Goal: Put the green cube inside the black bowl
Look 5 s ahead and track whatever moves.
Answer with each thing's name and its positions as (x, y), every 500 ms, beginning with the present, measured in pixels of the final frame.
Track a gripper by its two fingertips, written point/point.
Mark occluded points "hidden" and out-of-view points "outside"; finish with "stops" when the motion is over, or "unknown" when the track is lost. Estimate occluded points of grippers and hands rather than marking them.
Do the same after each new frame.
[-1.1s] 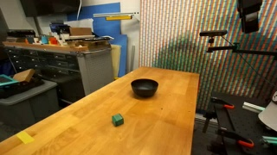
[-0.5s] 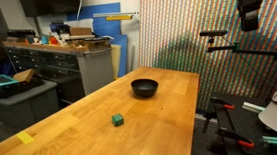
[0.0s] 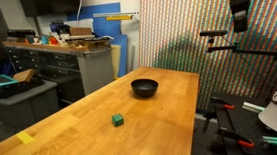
gripper: (240, 32)/(240, 32) (211, 45)/(192, 42) (177, 61)/(153, 59) (161, 68)/(141, 72) (146, 74)/(125, 79) (133, 88)/(112, 94) (129, 98)/(109, 105) (127, 103)/(108, 111) (126, 107)/(108, 115) (124, 110)/(107, 118) (122, 116)/(114, 120)

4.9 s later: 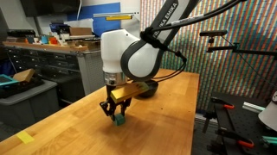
green cube: (119, 120) (120, 117) (120, 105) (126, 92) (132, 88) (139, 84) (143, 84) (143, 88) stops
gripper: (122, 115)/(113, 120) (123, 116)/(115, 120) (121, 103)/(113, 105) (129, 90)/(122, 91) (138, 84)/(131, 83) (144, 82)/(138, 81) (147, 84)/(141, 82) (147, 90)/(141, 89) (151, 89)/(139, 86) (153, 79)/(138, 77) (155, 65)/(138, 65)

